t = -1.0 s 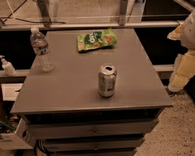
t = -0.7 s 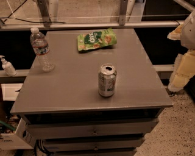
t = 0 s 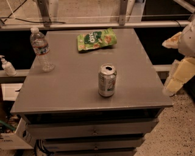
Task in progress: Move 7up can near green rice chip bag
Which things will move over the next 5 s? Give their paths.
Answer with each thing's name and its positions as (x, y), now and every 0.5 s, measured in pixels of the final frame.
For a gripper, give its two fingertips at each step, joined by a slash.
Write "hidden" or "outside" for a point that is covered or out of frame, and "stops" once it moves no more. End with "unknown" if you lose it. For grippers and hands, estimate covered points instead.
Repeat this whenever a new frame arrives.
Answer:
silver 7up can: (107, 80) (107, 80) (107, 80) (107, 80) (107, 80) (109, 79) (117, 70) (122, 60) (122, 56) (120, 43) (118, 30)
robot gripper with yellow fingers: (165, 93)/(163, 44) (144, 99)/(143, 58) (128, 99)/(128, 63) (116, 96)/(115, 63) (107, 94)/(109, 68) (111, 87)/(113, 72) (118, 77)/(121, 63) (123, 67)/(127, 55) (123, 63)/(127, 51) (120, 50)/(124, 38) (117, 37)/(121, 25)

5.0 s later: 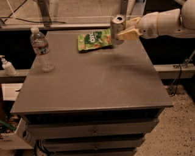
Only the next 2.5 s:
silver 7up can: (118, 30) (115, 33) (114, 37) (114, 41) (115, 42) (114, 41)
robot gripper with yellow fingers: (117, 37)/(121, 25) (115, 39)/(118, 28) (113, 43)/(117, 33) (113, 46)/(116, 36) (114, 47)/(118, 37) (114, 51)/(123, 36)

